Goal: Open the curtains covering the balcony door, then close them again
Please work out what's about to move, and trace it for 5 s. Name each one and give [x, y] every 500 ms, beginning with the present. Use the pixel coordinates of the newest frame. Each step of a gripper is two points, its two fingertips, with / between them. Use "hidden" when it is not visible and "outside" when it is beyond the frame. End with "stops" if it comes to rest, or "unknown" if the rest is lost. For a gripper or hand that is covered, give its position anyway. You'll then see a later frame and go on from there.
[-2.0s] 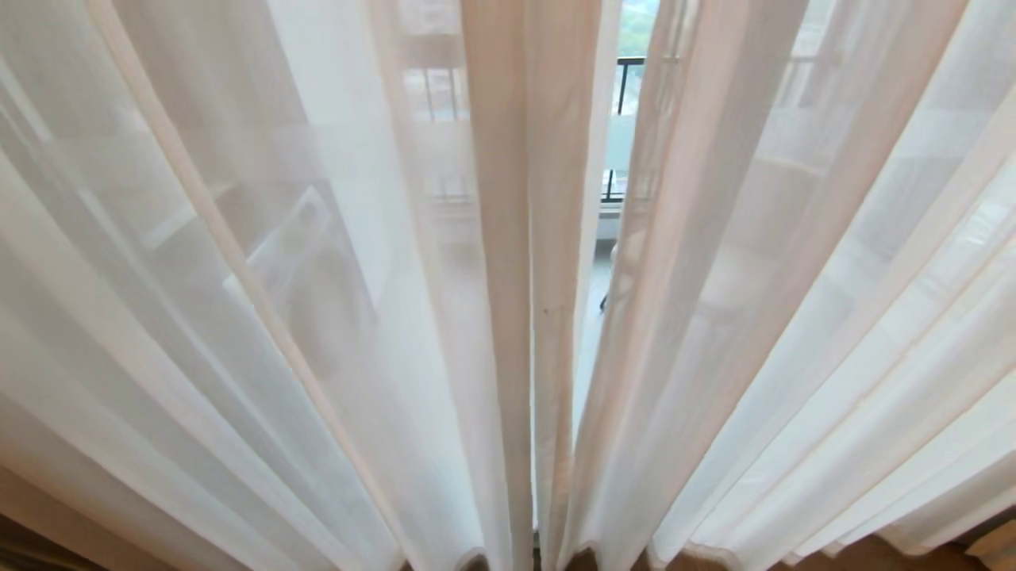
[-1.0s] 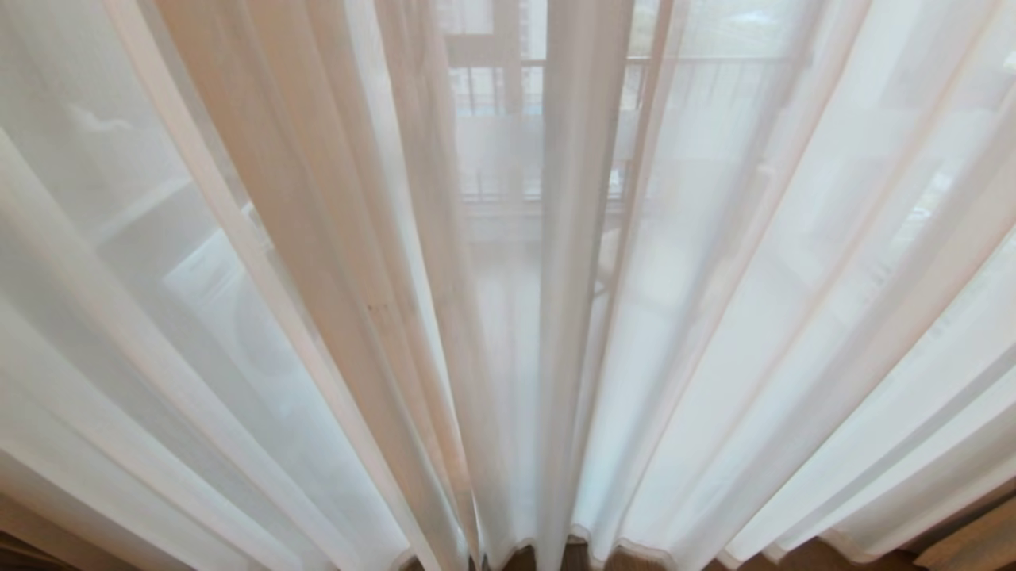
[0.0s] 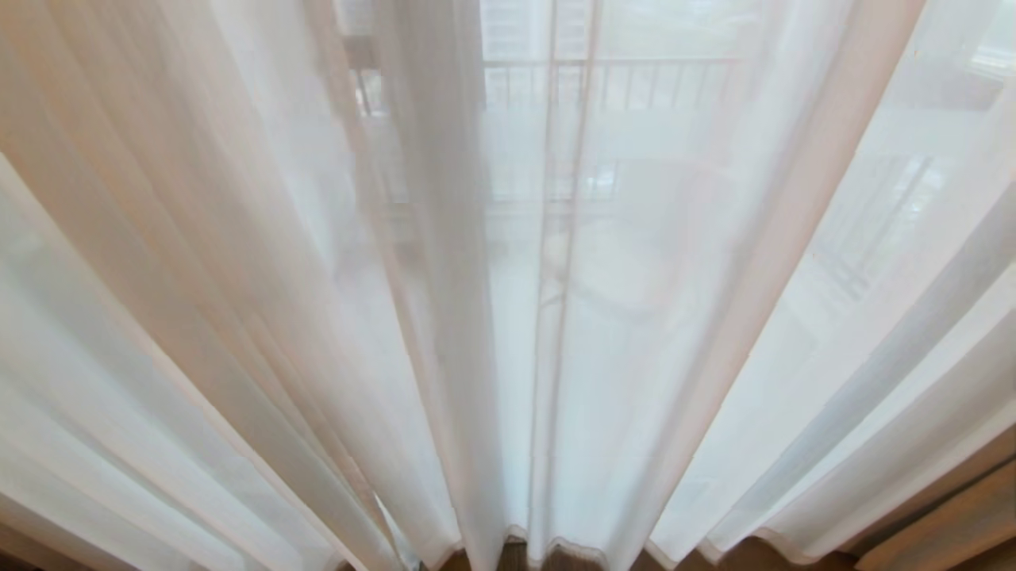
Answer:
brown blackout curtain panel: [951, 515] [939, 502] [930, 490] [919, 456] [911, 419] [900, 365] [897, 352] stops
brown blackout curtain panel: [27, 549] [18, 556] [11, 561] hidden hidden hidden hidden hidden hidden hidden hidden

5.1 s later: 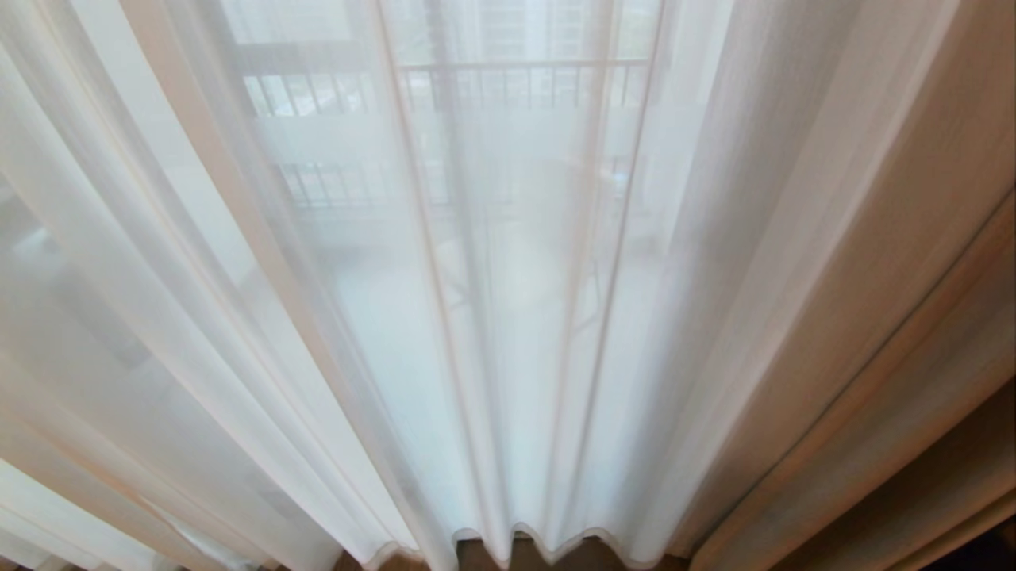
brown blackout curtain panel: [897, 352] [897, 352] [897, 352] [897, 352] [897, 352] [898, 354] [899, 355] [896, 360] [889, 384] [880, 373] [858, 332]

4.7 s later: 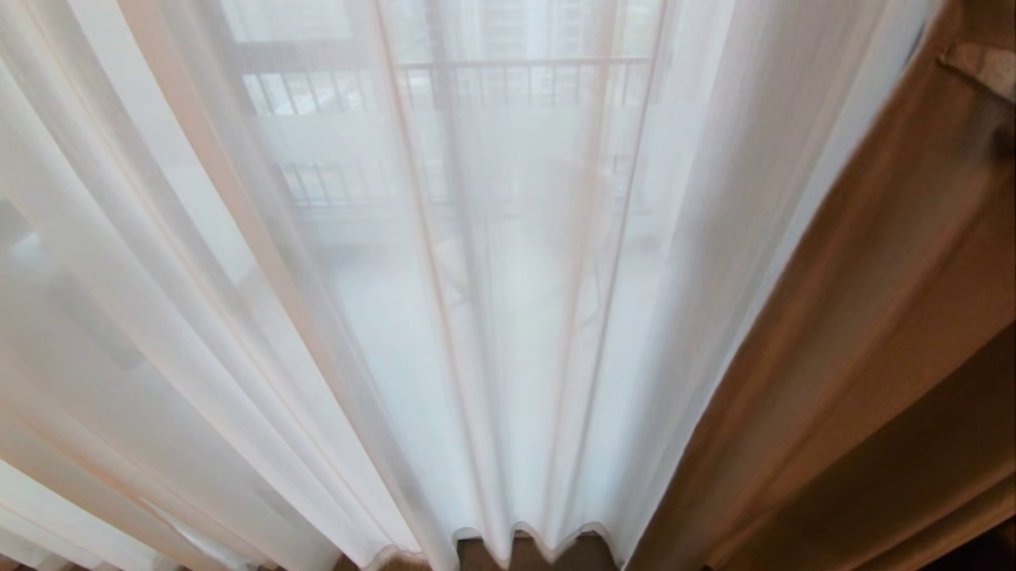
brown blackout curtain panel: [873, 349] [845, 316] [828, 309] [811, 303] [795, 298] [782, 295] [777, 293] [794, 295] [809, 297] [805, 293] [785, 287]
right gripper: [940, 57]/[954, 46] [819, 56]/[832, 45] [753, 56]/[766, 45] [692, 56]/[704, 46] [633, 59]/[658, 43] [597, 84]/[712, 24] [602, 68]/[715, 9] outside outside outside [826, 187]/[922, 146]

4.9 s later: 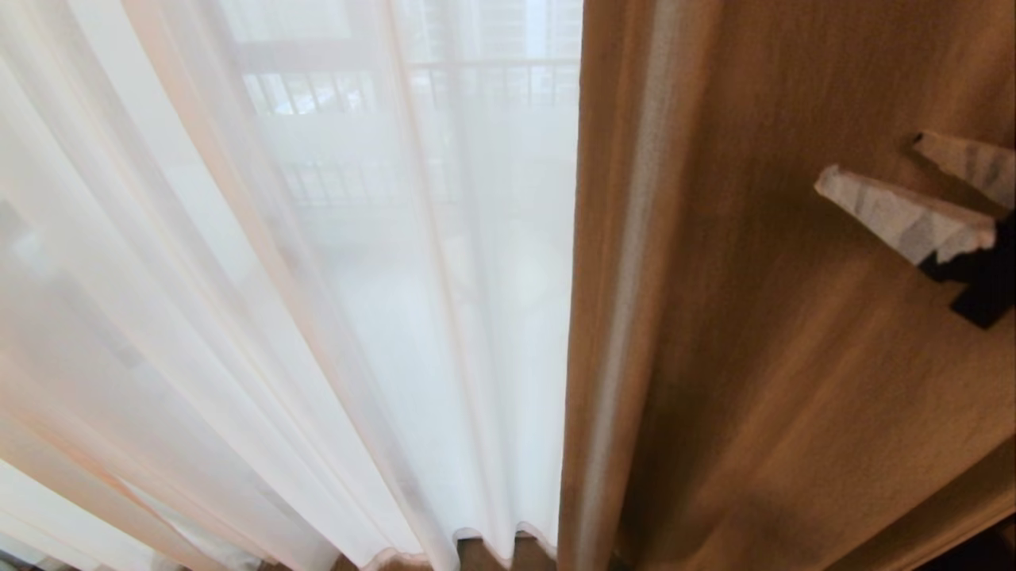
brown blackout curtain panel: [794, 289] [726, 275] [658, 262] [600, 255] [576, 260] [554, 266] [539, 272] [529, 275] [520, 278] stops
brown blackout curtain panel: hidden hidden hidden hidden hidden [22, 556] [26, 554] [37, 544] [50, 534] stops
right gripper: [819, 181]/[916, 141] [868, 227]/[964, 181] [905, 270]/[1000, 221] [908, 297]/[1005, 255] outside outside outside outside outside outside outside

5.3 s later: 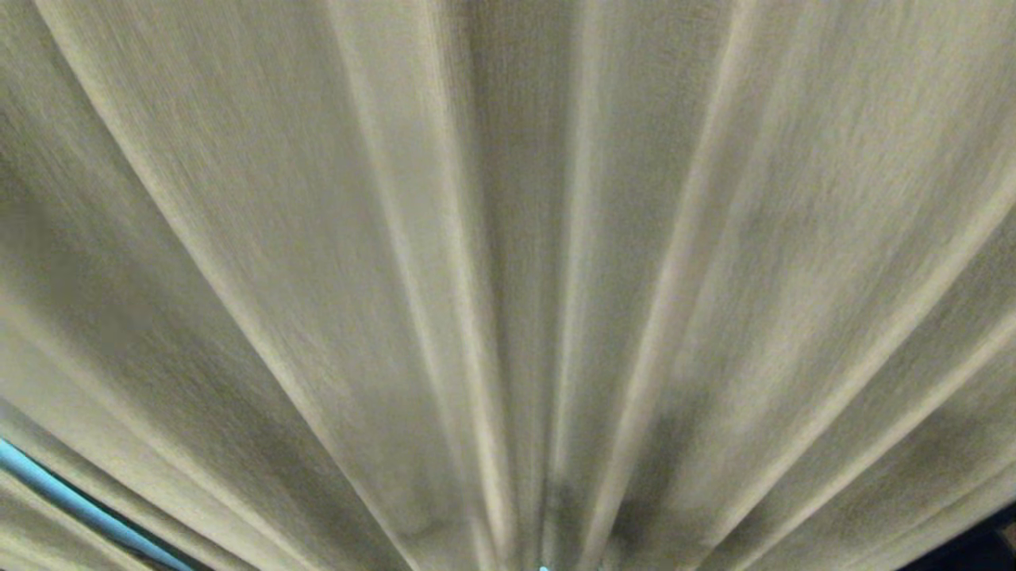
brown blackout curtain panel: [516, 281] [514, 281] [519, 281] [531, 278] [546, 274] [561, 270] [588, 266] [657, 270] [730, 278] [793, 287] [798, 290]
brown blackout curtain panel: [52, 535] [58, 532] [60, 528] [74, 513] [92, 480] [110, 446] [132, 398] [174, 340] [224, 298] [285, 282] [292, 281]

